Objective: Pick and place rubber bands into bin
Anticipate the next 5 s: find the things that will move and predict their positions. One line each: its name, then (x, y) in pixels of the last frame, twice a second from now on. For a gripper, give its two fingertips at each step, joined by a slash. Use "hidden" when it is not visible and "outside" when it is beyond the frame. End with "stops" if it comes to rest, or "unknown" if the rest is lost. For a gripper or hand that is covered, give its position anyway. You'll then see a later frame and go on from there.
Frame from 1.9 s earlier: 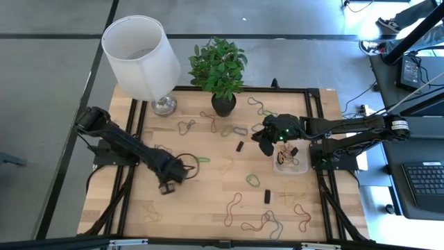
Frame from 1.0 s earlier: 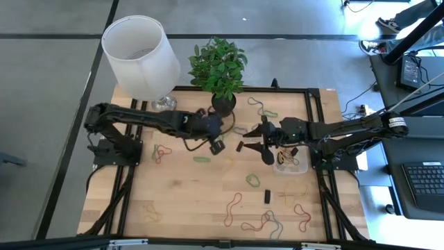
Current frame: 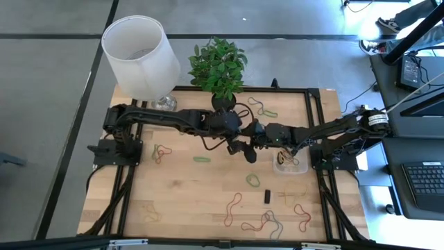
green rubber band: hidden hidden hidden (242, 133) (267, 132) hidden hidden (277, 141) stops
robot's left gripper: (240, 132)/(240, 132) (240, 134)/(241, 134) (240, 135)/(241, 136) (233, 132)/(234, 137) (217, 138)/(218, 139) (217, 150)/(217, 150) (205, 145)/(205, 145) (193, 145)/(193, 145) (187, 143)/(187, 143) stops
robot's right gripper: (231, 143)/(233, 133) (232, 139)/(232, 138) (234, 138)/(234, 138) (239, 138)/(239, 138) (267, 134)/(267, 134) (287, 146)/(287, 146) (285, 150)/(287, 149) (283, 151)/(289, 148) (285, 148)/(288, 147) (287, 147)/(288, 147) (289, 146)/(289, 146)

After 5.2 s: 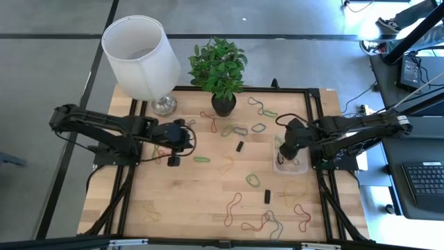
narrow green rubber band: (202, 159) (202, 159) hidden hidden hidden (234, 144) (240, 144) (248, 142) (247, 142) (253, 141) (274, 141)
robot's left gripper: (193, 147)/(193, 147) (207, 146)/(207, 146) (208, 149)/(208, 154) (205, 155)/(205, 161) (211, 163)/(211, 163) (236, 139)/(236, 139) (244, 137)/(244, 137) (250, 141)/(250, 141) (250, 141)/(250, 141) (245, 139)/(246, 144) (216, 143)/(216, 145)
robot's right gripper: (290, 142)/(290, 142) (292, 129)/(292, 129) (291, 126)/(291, 126) (291, 127)/(291, 126) (290, 126)/(290, 126) (267, 137)/(267, 134) (252, 148)/(251, 136) (242, 151)/(241, 141) (241, 147)/(241, 146) (246, 146)/(246, 146) (281, 142)/(281, 142)

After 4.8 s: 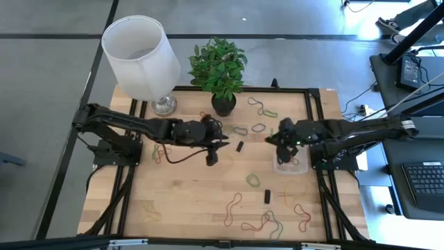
narrow green rubber band: (270, 137) (280, 147) hidden hidden (282, 147) stops
robot's left gripper: (228, 139)/(229, 143) (204, 149)/(204, 149) (192, 148)/(192, 148) (191, 146)/(191, 146) (191, 146)/(191, 146) (212, 163)/(212, 163) (236, 178)/(238, 184) (237, 185)/(238, 192) (239, 190)/(239, 197) (237, 192)/(237, 192) (236, 168)/(236, 168)
robot's right gripper: (266, 141)/(266, 141) (290, 159)/(290, 159) (293, 169)/(294, 168) (293, 173)/(296, 170) (289, 159)/(291, 157) (288, 161)/(288, 160) (288, 166)/(288, 165) (287, 170)/(287, 169) (283, 173)/(283, 172) (280, 175)/(280, 174) (271, 167)/(271, 165)

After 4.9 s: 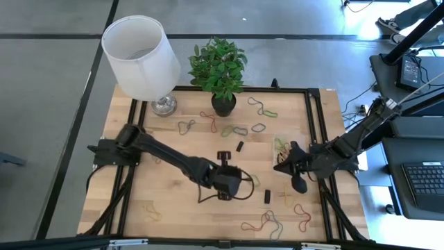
long red rubber band: hidden (240, 157) hidden hidden hidden (260, 146) hidden hidden hidden hidden hidden
robot's left gripper: (235, 173)/(235, 173) (238, 154)/(238, 155) (245, 145)/(245, 145) (249, 139)/(249, 139) (249, 137)/(249, 141) (229, 133)/(230, 137) (216, 145)/(216, 145) (200, 137)/(200, 137) (196, 136)/(196, 136) (193, 140)/(193, 140) (193, 131)/(193, 131)
robot's right gripper: (274, 170)/(274, 168) (253, 166)/(254, 157) (237, 163)/(240, 150) (236, 155)/(237, 154) (241, 152)/(241, 152) (273, 143)/(273, 143) (290, 153)/(290, 153) (287, 157)/(289, 155) (286, 159)/(293, 155) (275, 142)/(281, 139) (246, 109)/(250, 104)

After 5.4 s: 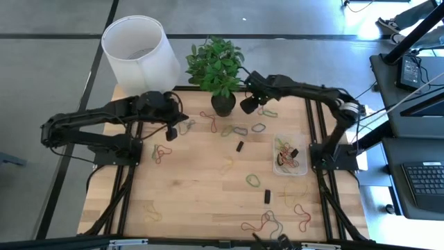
potted plant: (216, 73) (222, 72) (226, 74) stops
robot's left gripper: (188, 118)/(188, 118) (186, 116)/(186, 116) (186, 115)/(186, 115) (184, 118)/(184, 118) (184, 126)/(184, 126) (183, 132)/(183, 132) (181, 137)/(181, 137) (183, 138)/(183, 138) (183, 138)/(183, 138) (186, 146)/(186, 146) (182, 158)/(182, 158)
robot's right gripper: (250, 105)/(256, 101) (258, 103)/(264, 101) (258, 109)/(264, 106) (263, 109)/(263, 109) (276, 99)/(276, 99) (289, 114)/(290, 114) (295, 142)/(295, 142) (297, 151)/(298, 150) (294, 148)/(299, 146) (283, 149)/(289, 145) (258, 151)/(261, 145)

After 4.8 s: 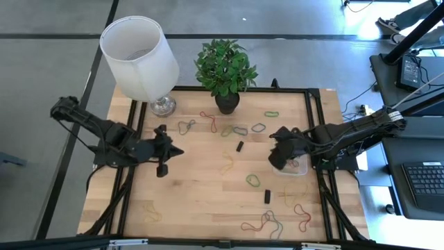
looped red rubber band: hidden hidden hidden (163, 153) (163, 153) (163, 153) (164, 154) (167, 154) hidden (227, 159) (233, 157)
robot's left gripper: (184, 152)/(184, 152) (179, 156)/(179, 156) (182, 155)/(182, 155) (183, 146)/(183, 146) (176, 144)/(177, 148) (170, 148)/(172, 152) (169, 150)/(170, 152) (178, 154)/(178, 154) (200, 151)/(200, 151) (228, 155)/(228, 155) (233, 153)/(233, 153)
robot's right gripper: (270, 152)/(275, 147) (247, 145)/(249, 139) (248, 147)/(252, 142) (256, 148)/(260, 144) (257, 147)/(260, 144) (255, 147)/(258, 144) (256, 147)/(258, 144) (256, 147)/(258, 144) (248, 147)/(250, 142) (235, 159)/(235, 154) (234, 165)/(234, 159)

